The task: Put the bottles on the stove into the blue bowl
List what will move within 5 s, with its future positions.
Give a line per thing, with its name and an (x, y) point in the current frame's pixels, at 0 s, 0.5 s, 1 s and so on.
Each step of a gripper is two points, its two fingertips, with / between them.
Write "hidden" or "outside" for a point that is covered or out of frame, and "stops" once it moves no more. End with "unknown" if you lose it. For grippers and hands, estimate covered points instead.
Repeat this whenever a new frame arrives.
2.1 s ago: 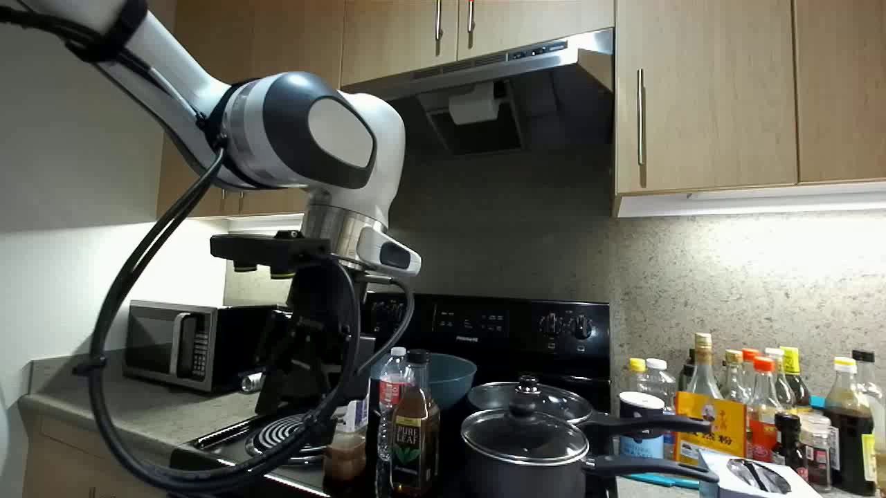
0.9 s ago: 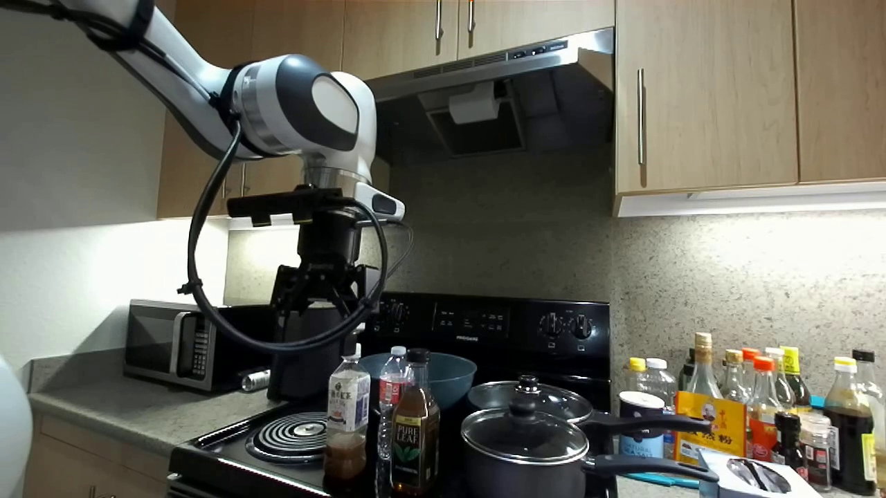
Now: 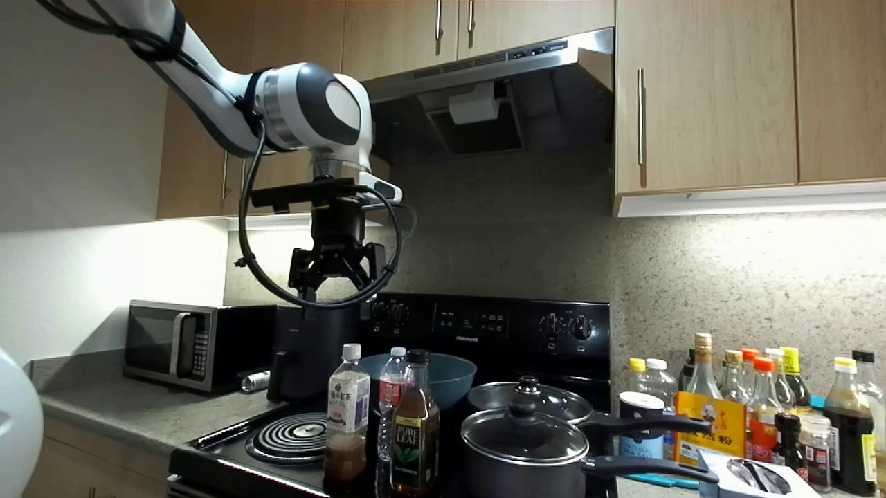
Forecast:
white-labelled bottle of brown drink: (347, 418) (347, 418) (347, 418) (347, 418) (347, 418) (347, 418) (349, 417) (350, 416) (346, 394) (341, 337) (367, 311)
gripper: (362, 321)/(312, 320) (333, 314)/(286, 315) (334, 315)/(287, 315) (335, 339)/(290, 336) (352, 346)/(308, 344) (368, 344)/(324, 345) (370, 362)/(328, 362) (366, 372)/(344, 372) (359, 357)/(341, 357) (345, 302)/(328, 305) (366, 277)/(351, 281)

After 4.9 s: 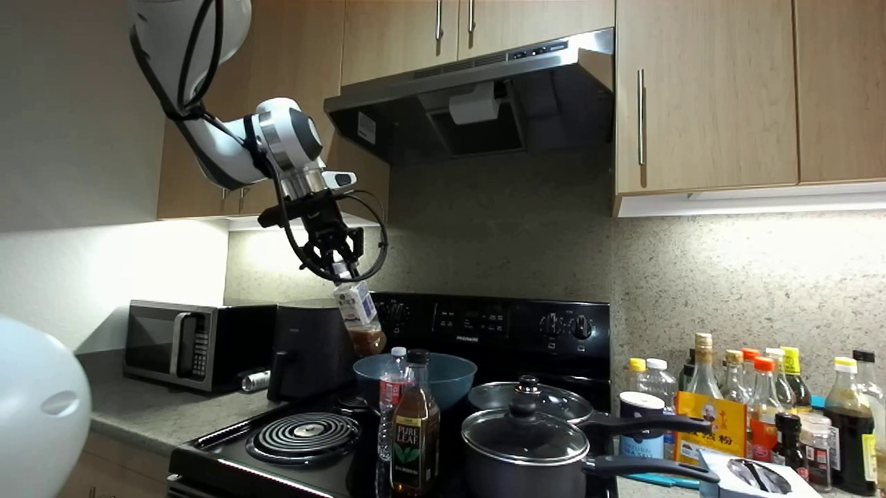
white-labelled bottle of brown drink: (357, 311) (392, 312) (400, 339) (415, 353) (440, 356) stops
gripper: (357, 279)/(342, 283) (388, 285)/(375, 291) (398, 316)/(385, 321) (403, 334)/(390, 340) (413, 325)/(387, 336) (410, 305)/(381, 317) (374, 291)/(342, 304) (363, 291)/(329, 303) (375, 305)/(342, 316) (384, 310)/(350, 323) (395, 338)/(358, 347)

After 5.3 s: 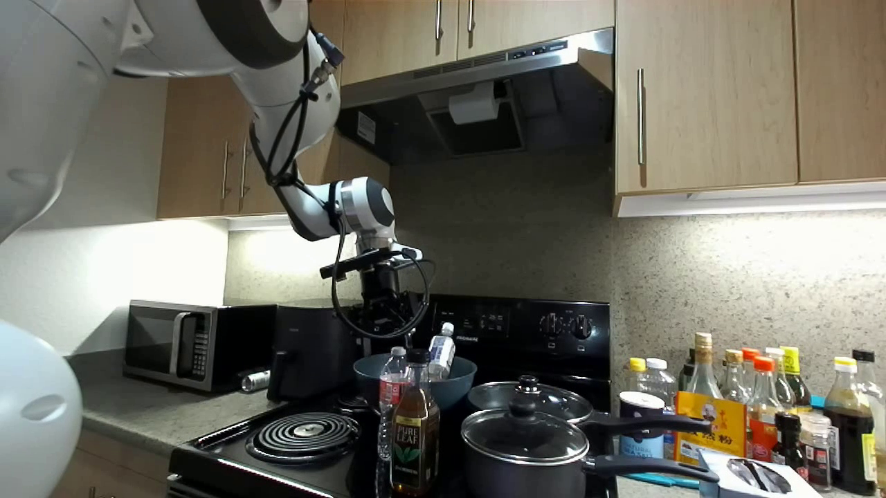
white-labelled bottle of brown drink: (439, 361) (439, 361) (440, 360) (442, 360) (446, 359) (448, 358) (441, 357) (430, 356) (421, 354) stops
clear water bottle with red label: (393, 423) (393, 423) (396, 409) (392, 364) (386, 327) (393, 322) (402, 338) (408, 359) (414, 379) stops
gripper: (407, 348)/(370, 357) (409, 362)/(382, 368) (405, 356)/(392, 359) (396, 325)/(384, 328) (385, 291)/(374, 294) (389, 287)/(379, 289) (408, 311)/(398, 313) (428, 335)/(416, 338) (437, 324)/(414, 330) (420, 291)/(396, 304) (404, 275)/(380, 292)

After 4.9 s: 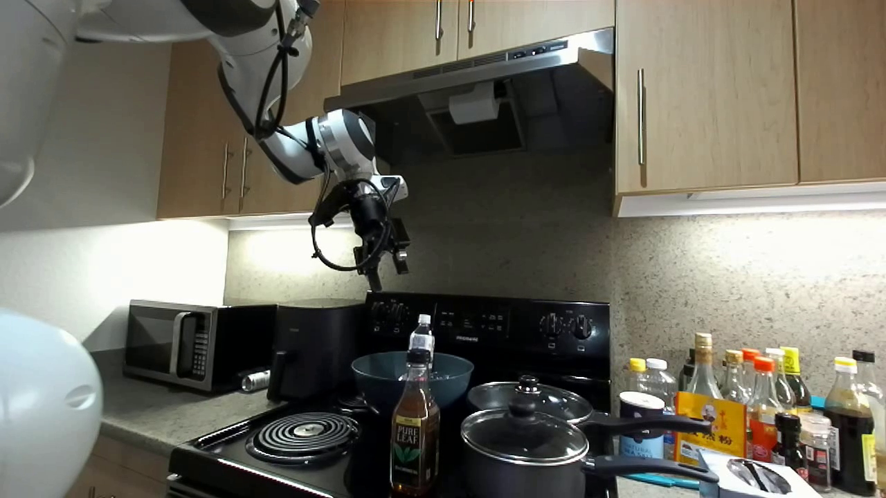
gripper: (404, 274)/(380, 290) (402, 282)/(377, 298) (429, 305)/(401, 322) (432, 311)/(403, 328) (437, 332)/(403, 345) (446, 334)/(413, 349) (433, 359)/(392, 369) (422, 371)/(399, 376) (420, 373)/(403, 376) (432, 366)/(393, 374) (436, 370)/(391, 379)

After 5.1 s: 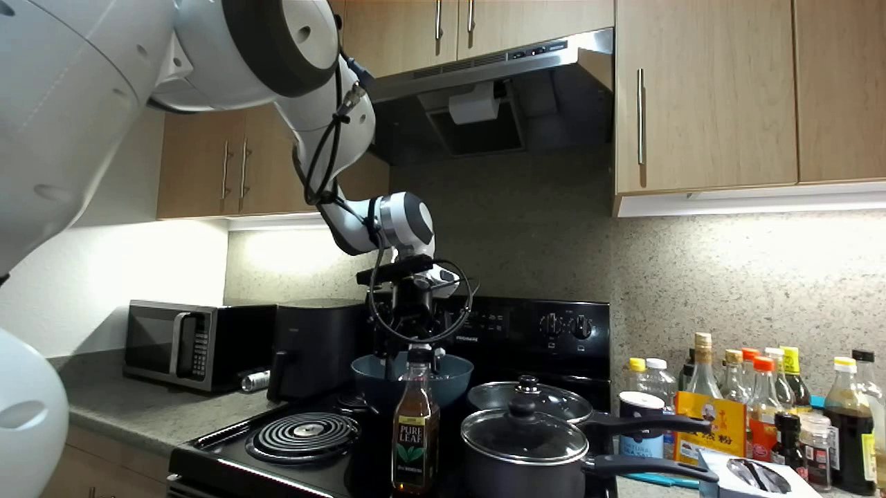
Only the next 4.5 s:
Pure Leaf tea bottle: (415, 426) (417, 424) (415, 405) (400, 369) (385, 340) (372, 334) (372, 326) (384, 336) (395, 345) (414, 354)
gripper: (435, 373)/(393, 381) (427, 380)/(405, 384) (426, 373)/(406, 376) (408, 327)/(391, 329) (393, 306)/(378, 308) (384, 298)/(371, 300) (382, 292)/(371, 294) (390, 304)/(379, 306) (399, 316)/(390, 317) (414, 315)/(399, 319)

